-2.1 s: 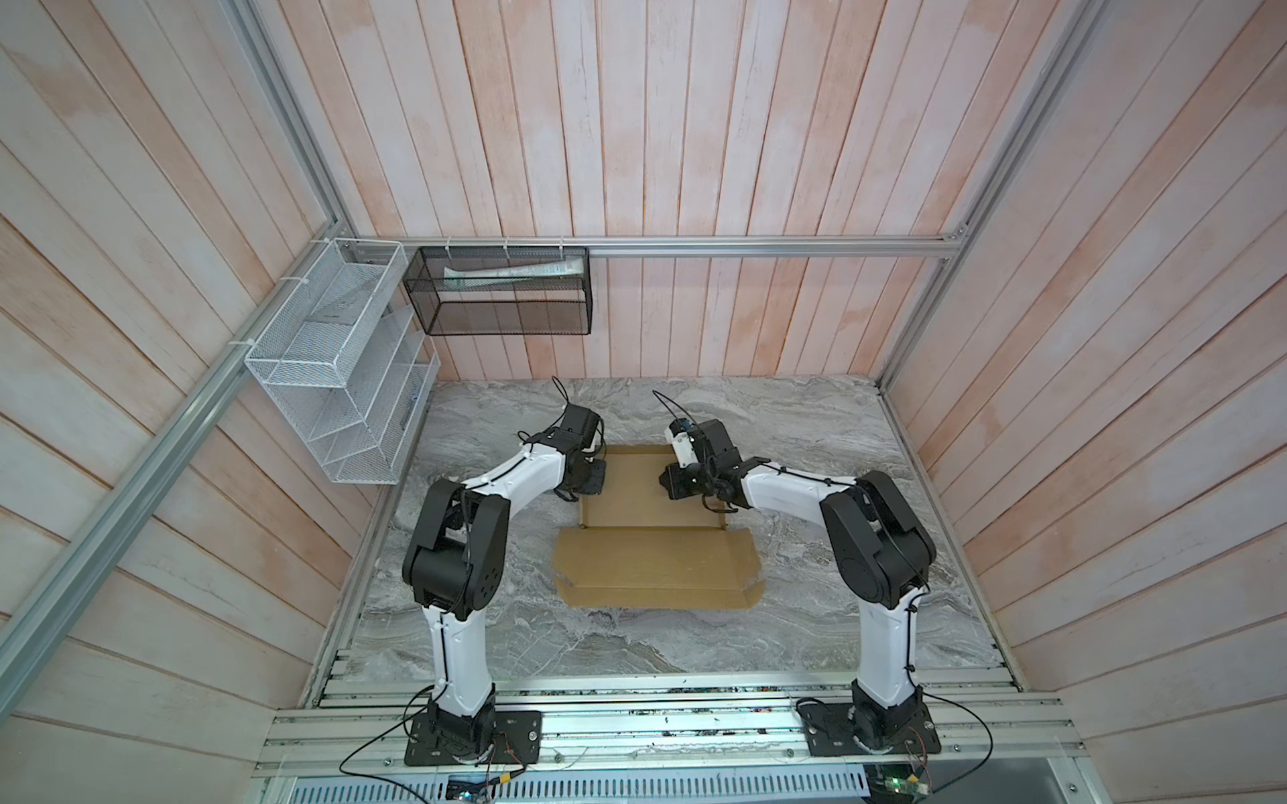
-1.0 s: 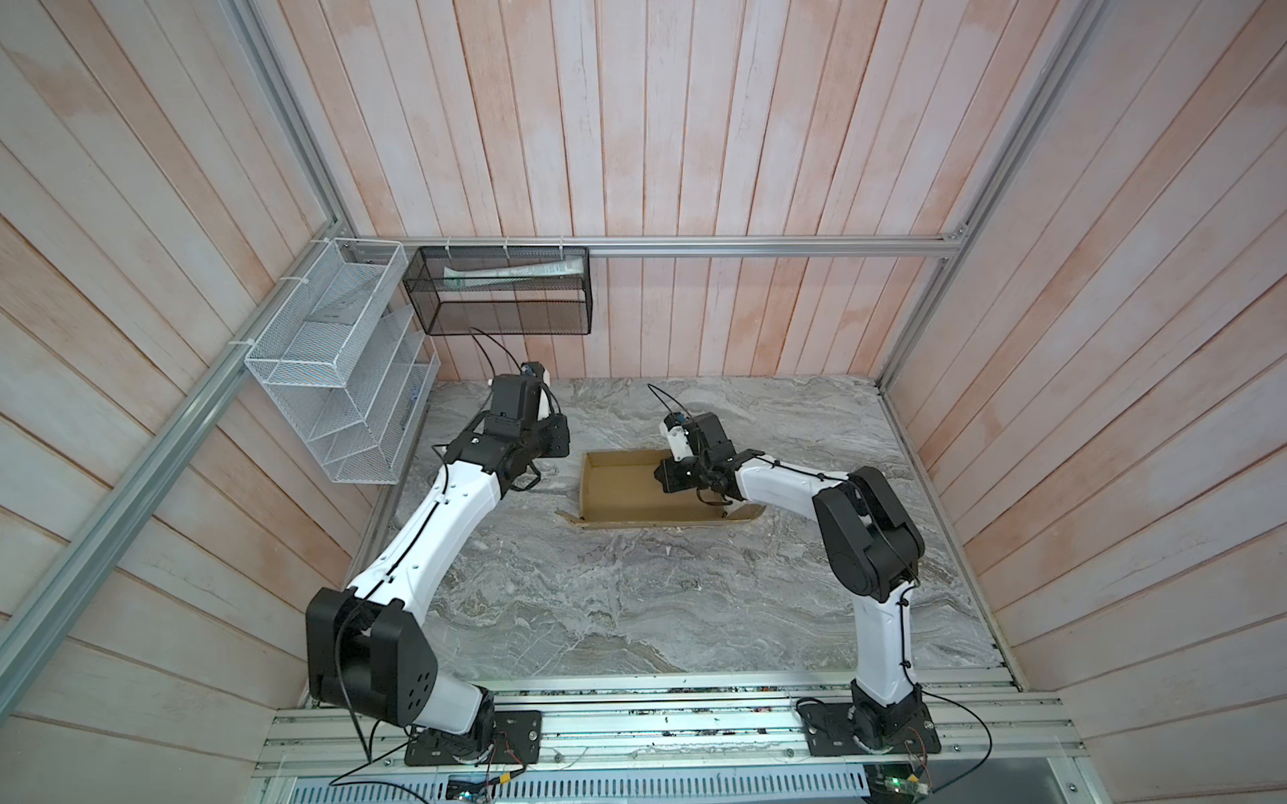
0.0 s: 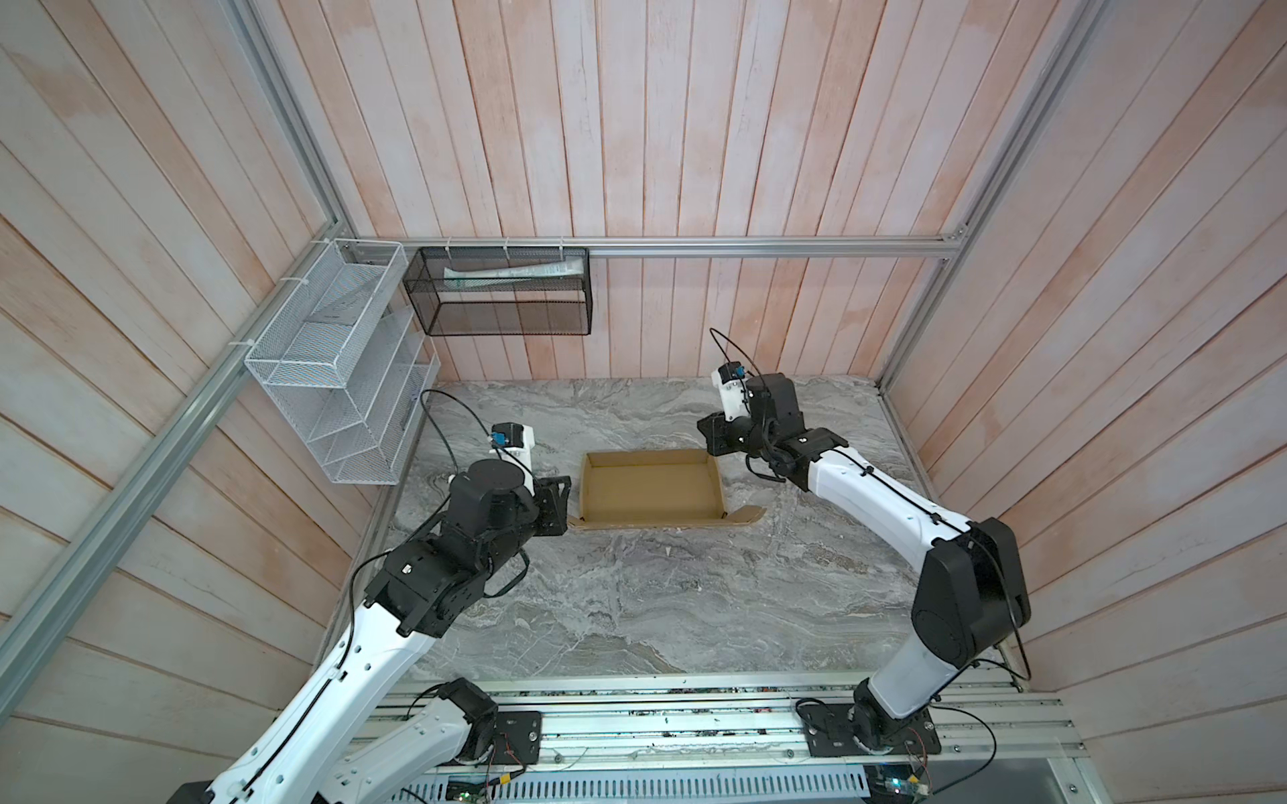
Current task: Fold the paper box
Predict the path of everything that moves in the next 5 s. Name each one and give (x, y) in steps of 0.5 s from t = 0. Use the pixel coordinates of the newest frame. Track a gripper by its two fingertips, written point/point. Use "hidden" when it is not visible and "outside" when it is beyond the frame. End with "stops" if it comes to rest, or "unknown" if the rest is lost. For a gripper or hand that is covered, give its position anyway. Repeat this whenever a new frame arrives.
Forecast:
brown cardboard box: (654, 490) (654, 490) (654, 490) (654, 490) (654, 490) (656, 494) (657, 491) (666, 490) (674, 488) (694, 496) (693, 503)
robot's left gripper: (551, 482)/(569, 481) (527, 531)/(546, 527) (561, 573)/(579, 570) (596, 569)/(613, 566) (604, 562)/(621, 558) (603, 548)/(621, 543) (592, 519)/(610, 514) (594, 485)/(613, 480) (615, 466)/(632, 461) (632, 444)/(649, 441) (653, 432)/(669, 430)
robot's right gripper: (699, 424)/(702, 423) (714, 437)/(718, 437) (721, 454)/(725, 454) (735, 468)/(738, 468) (734, 471)/(737, 471) (731, 488)/(734, 488) (729, 491)/(732, 490) (710, 504)/(712, 504) (691, 515)/(693, 514) (674, 518)/(677, 517) (665, 511)/(667, 509)

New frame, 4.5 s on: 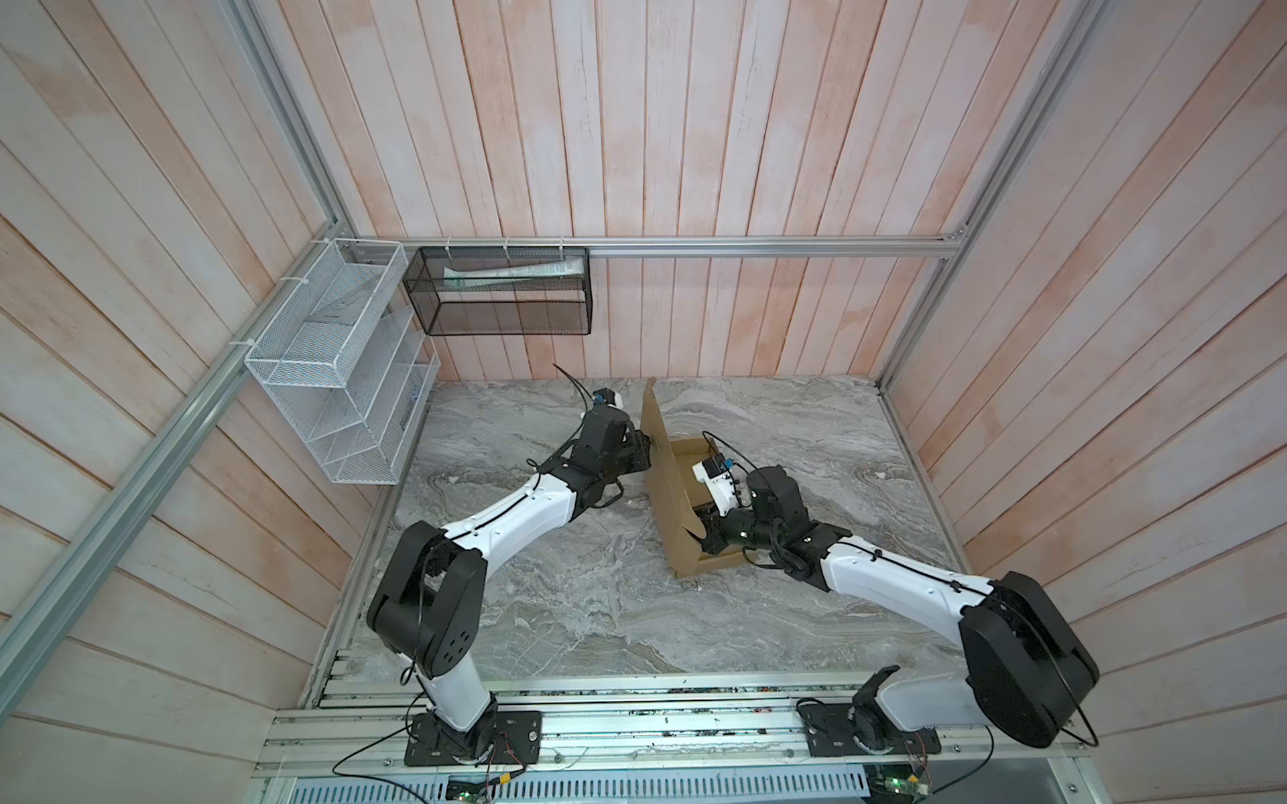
brown cardboard box: (694, 496) (693, 503) (692, 510) (689, 508) (686, 502) (682, 498) (678, 497) (669, 491) stops
robot's left gripper: (632, 444)/(649, 441) (653, 432)/(669, 430) (663, 425)/(679, 424) (661, 424)/(676, 424) (644, 414)/(661, 415) (643, 409)/(660, 411) (642, 401)/(659, 404) (640, 391)/(658, 392) (624, 385)/(647, 388) (629, 395)/(650, 400) (634, 404)/(647, 408)
robot's right gripper: (674, 518)/(677, 517) (665, 511)/(667, 509) (653, 503)/(655, 501) (649, 493)/(652, 492) (662, 493)/(667, 491) (687, 494)/(692, 492) (695, 500)/(700, 498) stops

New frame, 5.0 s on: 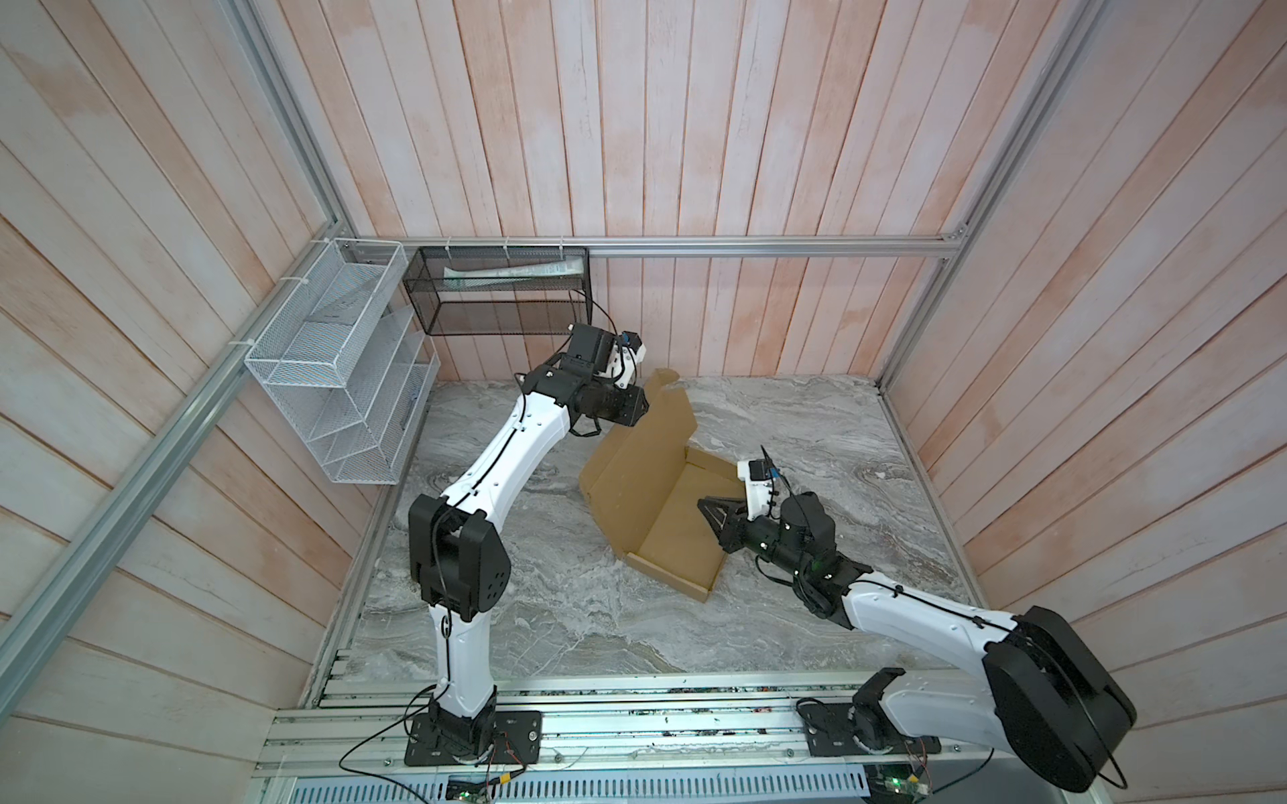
brown cardboard box: (666, 488) (665, 489) (664, 490) (647, 488) (646, 490) (646, 500) (660, 509) (666, 521) stops
robot's left gripper: (634, 404)/(647, 408) (642, 414)/(649, 417) (643, 414)/(643, 414) (645, 410)/(646, 411) (648, 414)/(649, 414) (652, 426)/(652, 427) (673, 436)/(673, 437) (679, 448)/(680, 449) stops
robot's right gripper: (698, 502)/(703, 500) (703, 498)/(708, 496) (717, 490)/(723, 488) (733, 472)/(743, 469) (728, 456)/(740, 451) (731, 458)/(743, 453) (738, 455)/(751, 448) stops

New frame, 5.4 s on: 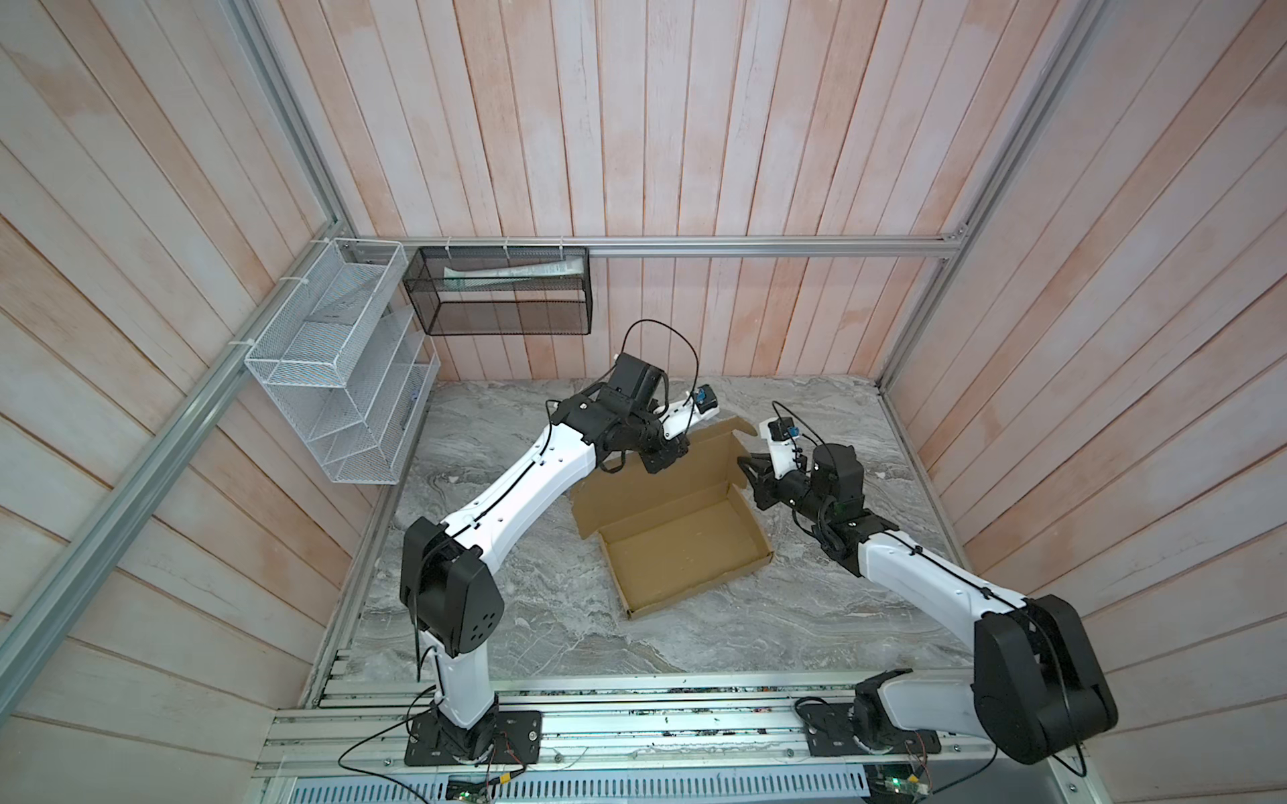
brown cardboard box: (672, 519) (672, 519) (670, 517) (664, 499) stops
robot's left gripper: (686, 444)/(686, 444) (684, 439)/(686, 443) (672, 424)/(681, 438) (600, 402)/(616, 411) (528, 443)/(545, 442) (542, 462)/(560, 461) (560, 456)/(575, 457) (571, 452)/(582, 454) (584, 454)/(585, 454) stops

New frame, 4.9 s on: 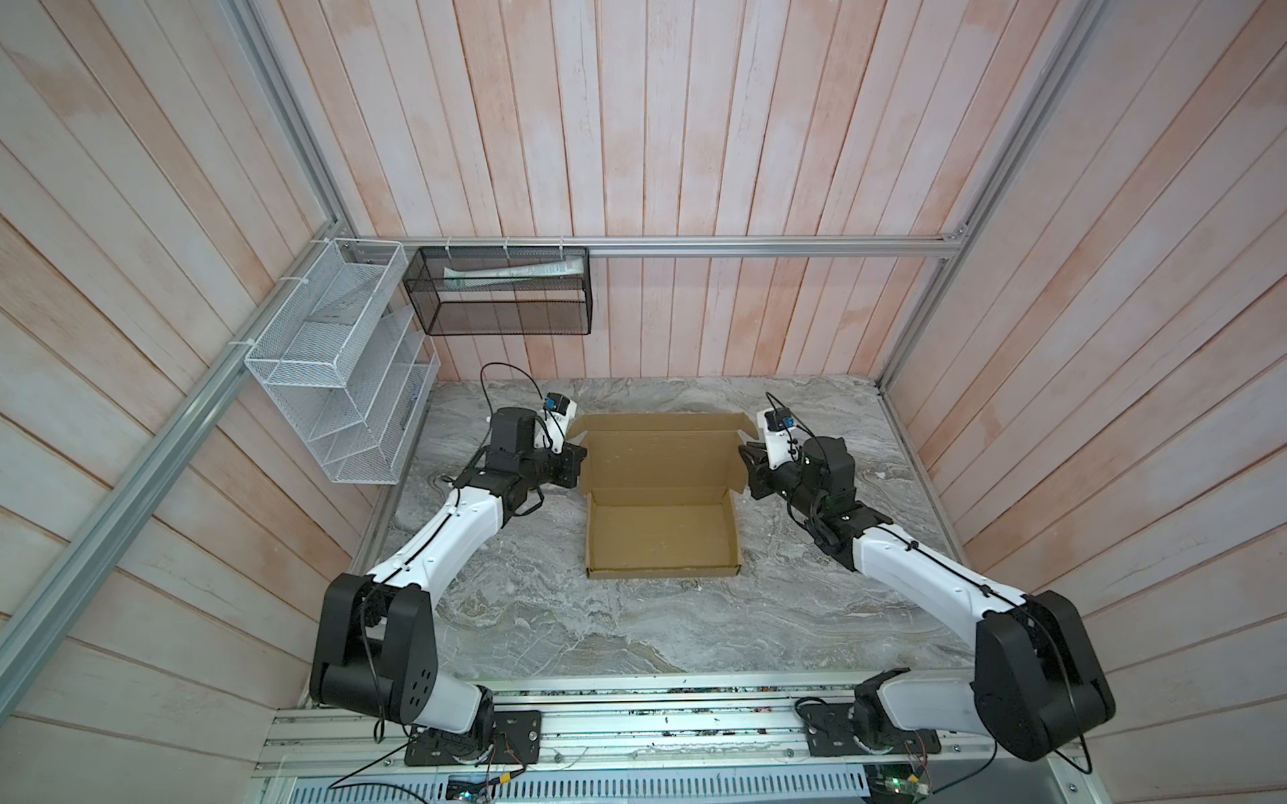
brown cardboard box: (662, 492) (662, 492) (658, 492) (658, 498) (655, 507) (652, 515) stops
robot's left gripper: (585, 453)/(586, 453) (585, 453)/(585, 453) (585, 450)/(585, 450) (588, 453)/(588, 453) (586, 458)/(587, 458) (582, 469)/(582, 469) (582, 476)/(583, 476) (585, 490)/(585, 490) stops
robot's right gripper: (740, 448)/(745, 445) (738, 449)/(740, 448) (733, 451)/(733, 451) (732, 461)/(732, 461) (730, 473)/(730, 473) (727, 483)/(727, 483) (727, 491)/(727, 491) (730, 507)/(730, 507) (727, 511)/(732, 510) (727, 514)/(746, 508) (721, 508)/(745, 498)

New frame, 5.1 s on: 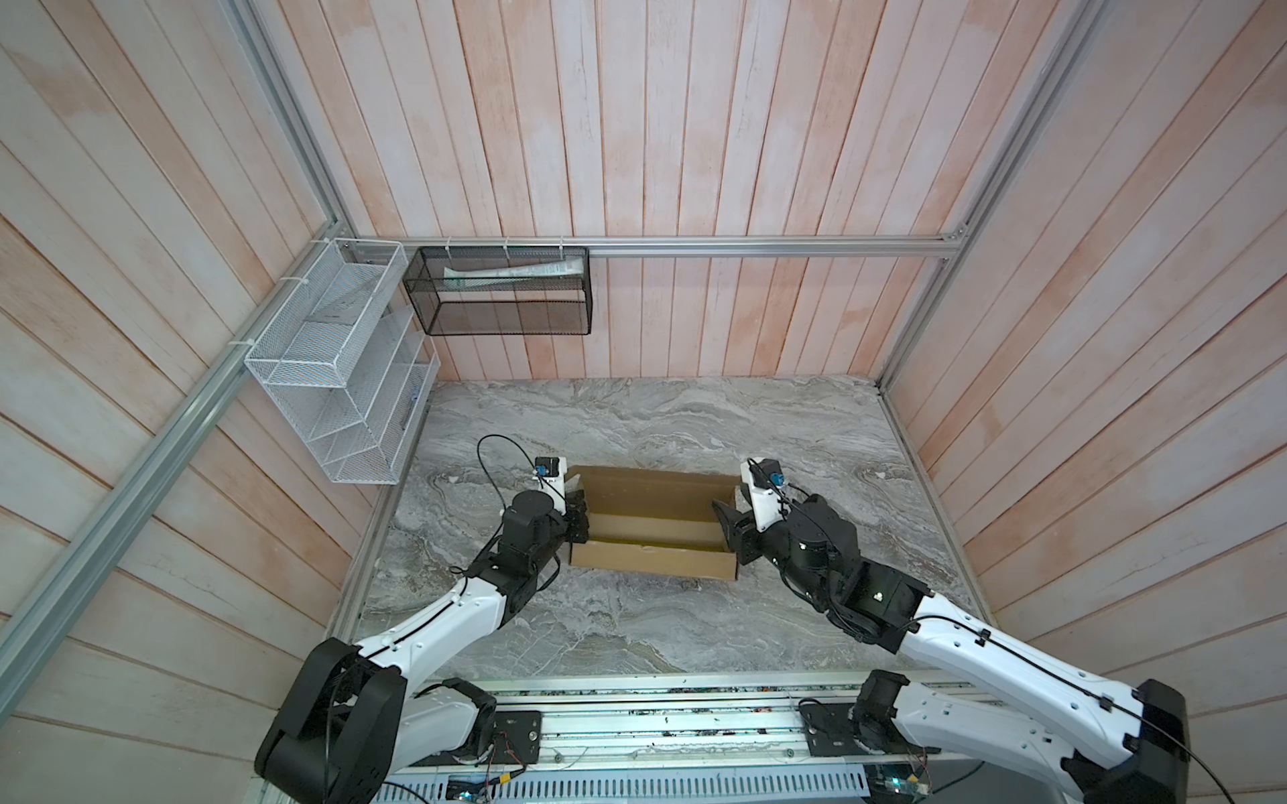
brown cardboard box: (654, 523) (652, 524) (651, 525) (651, 525) (649, 530) (644, 538) (640, 545) stops
robot's left gripper: (581, 494)/(582, 494) (579, 495)/(580, 495) (578, 496)/(578, 496) (577, 496)/(577, 496) (575, 498)/(576, 498) (571, 502)/(572, 502) (566, 506)/(566, 506) (556, 517)/(556, 517) (553, 520)/(561, 520) (546, 522)/(564, 522) (536, 519)/(558, 517)
robot's right gripper: (713, 504)/(738, 491) (663, 480)/(689, 451) (641, 489)/(657, 456) (638, 489)/(651, 459) (635, 496)/(642, 474) (634, 500)/(638, 488) (627, 505)/(629, 500) (617, 522)/(619, 518) (619, 540)/(620, 537) stops

